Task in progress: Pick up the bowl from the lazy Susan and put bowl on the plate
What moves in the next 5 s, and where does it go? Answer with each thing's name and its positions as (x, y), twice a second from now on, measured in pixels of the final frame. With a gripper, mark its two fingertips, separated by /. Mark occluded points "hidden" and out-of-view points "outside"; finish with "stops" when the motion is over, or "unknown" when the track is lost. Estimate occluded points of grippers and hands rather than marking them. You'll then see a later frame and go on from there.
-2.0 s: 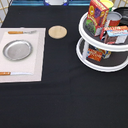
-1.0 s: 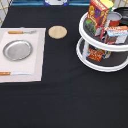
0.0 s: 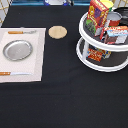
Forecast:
black bowl: (124, 16) (124, 16) (124, 16) (124, 16) (124, 16) (122, 14) (119, 13) (115, 12) (113, 11) stops
red raisins box: (97, 18) (97, 18) (97, 18) (97, 18) (97, 18) (100, 21) (107, 24) (113, 26) (117, 27) stops
green canister with yellow lid: (104, 12) (104, 12) (104, 12) (104, 12) (104, 12) (104, 15) (106, 18) (107, 20) (108, 21) stops
red tin can: (112, 21) (112, 21) (112, 21) (112, 21) (113, 22) (117, 23) (121, 24) (124, 24) hidden hidden hidden
blue and brown pudding box: (116, 37) (116, 37) (116, 37) (116, 37) (118, 37) (123, 37) hidden hidden hidden hidden hidden
yellow and blue can: hidden hidden hidden hidden hidden hidden (89, 39) (88, 40) (87, 41) stops
gripper: (74, 5)/outside (76, 11)/(90, 3) (77, 17)/(90, 10) (77, 22)/(90, 16) (77, 24)/(90, 18) (77, 27)/(90, 21) (76, 32)/(89, 26) (78, 38)/(92, 32) (76, 34)/(91, 27) (70, 23)/(85, 15) (74, 17)/(88, 10)

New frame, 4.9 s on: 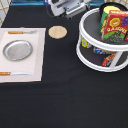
black bowl: (113, 11) (113, 11) (113, 11) (112, 11) (105, 12) (103, 14) (100, 17) (99, 17) stops
red raisins box: (117, 27) (117, 27) (117, 27) (119, 27) (127, 27) hidden hidden hidden hidden hidden hidden
green canister with yellow lid: (108, 21) (108, 21) (108, 21) (109, 21) (115, 23) (118, 22) (121, 22) (123, 22) stops
yellow and blue can: (87, 41) (87, 41) (87, 41) (87, 42) (87, 47) (91, 51) (95, 54) (97, 56) stops
gripper: (72, 18)/(86, 11) (80, 18)/(94, 11) (78, 24)/(92, 19) (77, 27)/(91, 22) (77, 32)/(91, 27) (81, 40)/(96, 35) (82, 40)/(99, 34) (78, 28)/(96, 19) (76, 15)/(94, 5) (74, 14)/(90, 6) (82, 14)/(98, 6)

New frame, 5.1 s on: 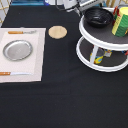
black bowl: (99, 17) (99, 17) (99, 17) (99, 17) (97, 19) (87, 13) (73, 12) (63, 18) (50, 23) (36, 25) (22, 26)
gripper: (83, 15)/(99, 8) (79, 20)/(95, 14) (79, 21)/(94, 15) (82, 20)/(87, 18) (83, 20)/(83, 20) (72, 10)/(72, 10) (57, 11)/(58, 11) (49, 15)/(49, 15) (41, 19)/(41, 19) (29, 19)/(29, 19) (22, 19)/(22, 20)

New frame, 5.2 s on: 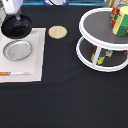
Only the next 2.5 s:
black bowl: (17, 27) (12, 34) (15, 38) (17, 42) (18, 44) (17, 45)
gripper: (20, 20)/(20, 20) (18, 27)/(18, 27) (23, 34)/(23, 34) (26, 38)/(26, 38) (27, 39)/(27, 39) (26, 40)/(24, 41)

